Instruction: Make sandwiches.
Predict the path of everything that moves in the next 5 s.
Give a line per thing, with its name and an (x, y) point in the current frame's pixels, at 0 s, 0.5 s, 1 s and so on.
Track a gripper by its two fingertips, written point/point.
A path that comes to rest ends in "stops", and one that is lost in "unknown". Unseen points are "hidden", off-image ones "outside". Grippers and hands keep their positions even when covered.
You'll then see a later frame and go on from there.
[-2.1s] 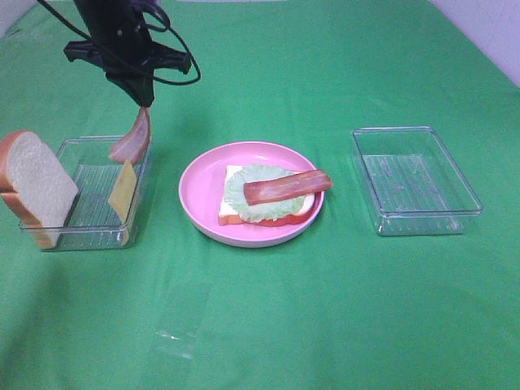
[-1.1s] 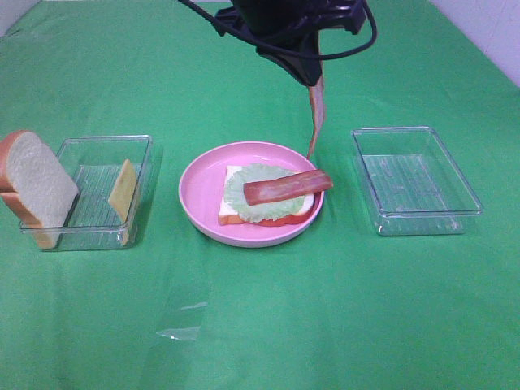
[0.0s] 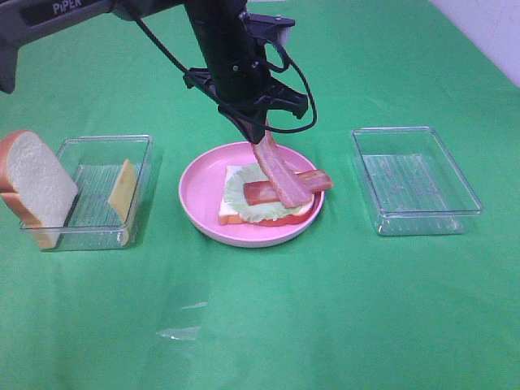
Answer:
bacon strip: (278, 168) (270, 182) (263, 185) stops
yellow cheese slice: (123, 190) (123, 190) (123, 190) (123, 190) (123, 190) (123, 190) (123, 190) (124, 191) (140, 176) (195, 118) (286, 118)
black robot gripper: (254, 144)/(260, 141) (240, 155)/(258, 159) (189, 140)/(257, 162) (122, 119)/(207, 138) (26, 155)/(122, 161) (86, 203)/(169, 205) (101, 206)/(158, 208) (116, 206)/(143, 208) (141, 189)/(146, 190) (194, 129)/(199, 124) (286, 124)/(292, 115)

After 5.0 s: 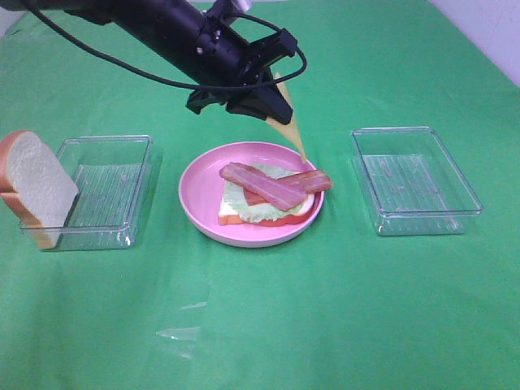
yellow cheese slice: (286, 118) (309, 144) (287, 171) (279, 179) (274, 185) stops
white bread slice: (37, 187) (37, 187) (37, 187) (37, 187) (37, 187) (37, 187) (37, 187) (37, 187) (37, 187) (38, 188) (43, 178)
black robot gripper: (286, 124)/(292, 115) (307, 148)/(312, 139) (275, 176)/(281, 169) (253, 179)/(275, 176) (204, 170)/(237, 170) (114, 144)/(150, 145) (24, 117)/(63, 120) (0, 142)/(50, 146) (0, 187)/(65, 189) (7, 192)/(52, 194) (19, 178)/(42, 182)

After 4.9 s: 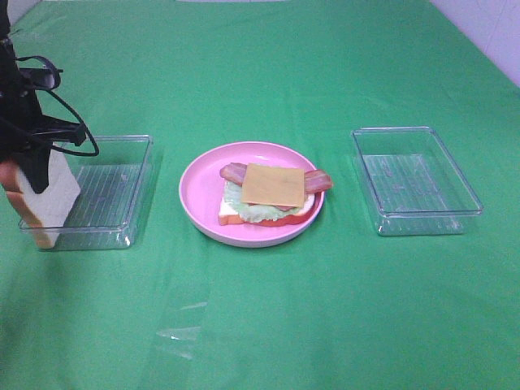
white bread slice: (41, 189) (49, 145) (139, 114) (250, 117) (270, 149) (279, 153) (275, 162) (271, 171) (266, 170) (260, 178) (258, 180)
black robot gripper: (16, 189)/(40, 193) (27, 146)/(48, 150) (120, 122)/(136, 117) (235, 134)/(246, 121) (256, 167)/(266, 152) (264, 171)/(276, 155) (260, 178)/(272, 163) (250, 186)/(274, 160) (231, 181)/(274, 147) (159, 148)/(220, 135) (99, 113)/(169, 118)

